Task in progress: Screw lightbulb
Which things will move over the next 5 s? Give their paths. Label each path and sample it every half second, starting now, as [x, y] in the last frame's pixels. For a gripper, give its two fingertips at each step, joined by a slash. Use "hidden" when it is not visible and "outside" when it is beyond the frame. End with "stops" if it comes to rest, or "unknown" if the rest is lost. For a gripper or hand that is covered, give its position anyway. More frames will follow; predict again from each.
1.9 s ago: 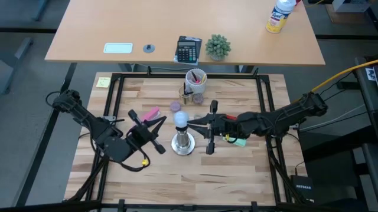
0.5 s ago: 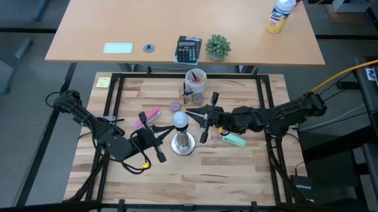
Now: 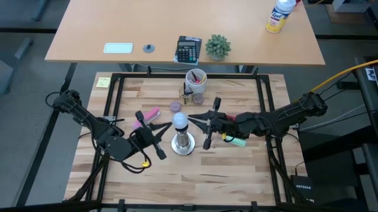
robot's left gripper: [173, 121]/[173, 121] [173, 116]/[173, 116] [171, 113]/[171, 113] [162, 131]/[162, 131] [172, 135]/[172, 135] [176, 125]/[176, 125] [172, 119]/[172, 119] [165, 114]/[165, 114] [170, 132]/[170, 132] [174, 123]/[174, 123] [173, 121]/[173, 121]
robot's right gripper: [187, 120]/[188, 118] [186, 129]/[186, 127] [185, 134]/[186, 131] [195, 135]/[196, 132] [189, 112]/[190, 110] [187, 116]/[187, 113] [185, 123]/[186, 120] [186, 127]/[187, 124] [188, 111]/[189, 109] [186, 117]/[186, 115] [184, 125]/[185, 122]

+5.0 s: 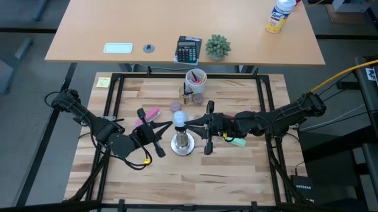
robot's left gripper: [173, 121]/[173, 121] [169, 127]/[169, 127] [167, 116]/[167, 116] [172, 113]/[172, 113] [170, 118]/[170, 118] [170, 123]/[170, 123] [165, 119]/[165, 119] [169, 110]/[169, 110] [170, 116]/[170, 116] [171, 123]/[171, 123] [169, 124]/[169, 124]
robot's right gripper: [184, 125]/[185, 122] [187, 131]/[187, 129] [185, 137]/[185, 134] [185, 124]/[186, 122] [185, 119]/[186, 117] [185, 112]/[186, 110] [186, 115]/[187, 113] [186, 126]/[187, 124] [184, 120]/[185, 118] [184, 115]/[185, 113] [185, 113]/[186, 111]

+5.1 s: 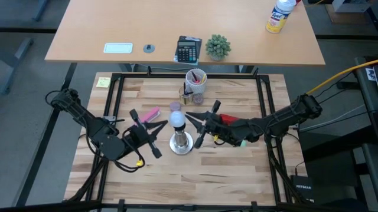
robot's left gripper: [168, 122]/[168, 122] [166, 112]/[166, 112] [172, 114]/[172, 114] [172, 122]/[172, 122] [168, 124]/[168, 124] [163, 112]/[163, 112] [170, 116]/[170, 116] [170, 120]/[170, 120] [171, 125]/[171, 125] [162, 115]/[162, 115] [171, 115]/[171, 115]
robot's right gripper: [185, 115]/[186, 113] [186, 126]/[187, 124] [185, 121]/[186, 119] [186, 114]/[187, 112] [186, 111]/[187, 109] [184, 129]/[185, 126] [185, 121]/[186, 118] [184, 113]/[185, 111] [184, 110]/[185, 108] [188, 122]/[189, 120] [185, 122]/[186, 120]

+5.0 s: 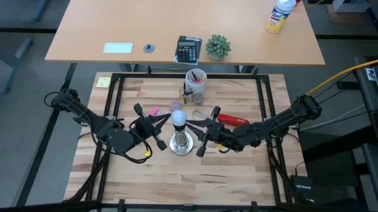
robot's left gripper: [171, 115]/[171, 115] [171, 122]/[171, 122] [170, 125]/[170, 125] [165, 114]/[165, 114] [170, 117]/[170, 117] [172, 124]/[172, 124] [168, 120]/[168, 120] [172, 110]/[172, 110] [173, 114]/[173, 115] [172, 117]/[172, 117] [172, 124]/[172, 124]
robot's right gripper: [185, 122]/[186, 120] [185, 115]/[186, 113] [186, 112]/[187, 109] [189, 129]/[190, 126] [184, 120]/[186, 118] [184, 116]/[186, 114] [185, 124]/[186, 122] [185, 125]/[186, 123] [184, 119]/[185, 116] [184, 118]/[185, 115] [185, 110]/[186, 108]

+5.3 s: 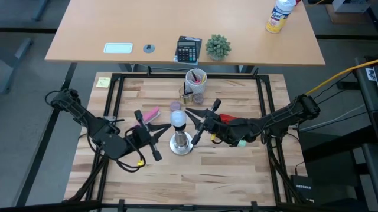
robot's left gripper: [171, 124]/[171, 124] [165, 120]/[165, 120] [170, 110]/[170, 110] [171, 113]/[171, 113] [170, 117]/[170, 117] [169, 120]/[169, 120] [165, 116]/[165, 116] [169, 113]/[169, 113] [170, 120]/[170, 120] [172, 124]/[172, 124] [167, 122]/[167, 122]
robot's right gripper: [185, 111]/[186, 108] [193, 114]/[194, 112] [188, 120]/[189, 118] [185, 117]/[186, 114] [186, 113]/[187, 111] [184, 108]/[185, 106] [191, 110]/[193, 108] [187, 120]/[188, 118] [185, 114]/[186, 112] [184, 110]/[185, 108] [189, 108]/[190, 106]

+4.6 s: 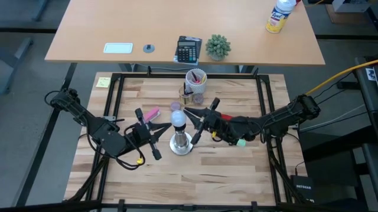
robot's left gripper: [171, 124]/[172, 124] [166, 120]/[166, 121] [168, 110]/[168, 110] [171, 116]/[171, 116] [170, 124]/[170, 124] [168, 125]/[168, 125] [166, 113]/[166, 114] [171, 115]/[171, 115] [170, 119]/[170, 119] [171, 122]/[171, 122] [167, 124]/[167, 124]
robot's right gripper: [184, 110]/[185, 108] [190, 111]/[191, 109] [189, 122]/[189, 120] [186, 120]/[187, 118] [185, 115]/[186, 113] [186, 112]/[187, 110] [190, 120]/[191, 118] [186, 119]/[187, 117] [186, 115]/[187, 113] stops

